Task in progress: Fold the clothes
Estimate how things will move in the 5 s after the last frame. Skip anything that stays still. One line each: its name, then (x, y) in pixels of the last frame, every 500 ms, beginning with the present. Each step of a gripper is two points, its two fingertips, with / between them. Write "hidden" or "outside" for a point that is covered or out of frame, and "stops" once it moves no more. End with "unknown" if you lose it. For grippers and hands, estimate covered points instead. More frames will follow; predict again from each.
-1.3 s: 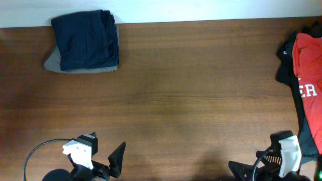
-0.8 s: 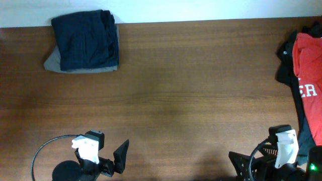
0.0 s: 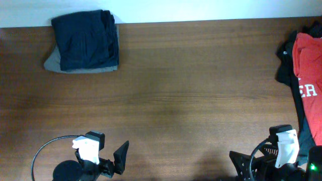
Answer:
robot's left gripper: (101, 134)/(128, 142) (101, 134)/(128, 142) (101, 134)/(128, 142) (102, 134)/(128, 142) (102, 134)/(128, 142) (102, 134)/(128, 142) (102, 134)/(128, 142) (102, 134)/(128, 142) (102, 134)/(128, 142) (100, 134)/(127, 141) (81, 125)/(108, 123)
robot's right gripper: (230, 153)/(258, 145) (232, 149)/(260, 143) (234, 134)/(264, 129) (221, 119)/(248, 112) (218, 111)/(244, 103) (215, 113)/(240, 105) (227, 106)/(256, 102) (224, 111)/(250, 108) stops

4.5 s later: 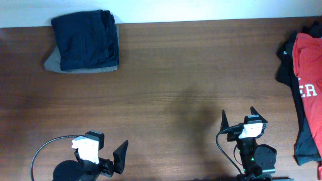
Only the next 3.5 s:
robot's left gripper: (100, 134)/(127, 141) (81, 125)/(108, 123) (84, 111)/(111, 112) (86, 114)/(114, 116) stops

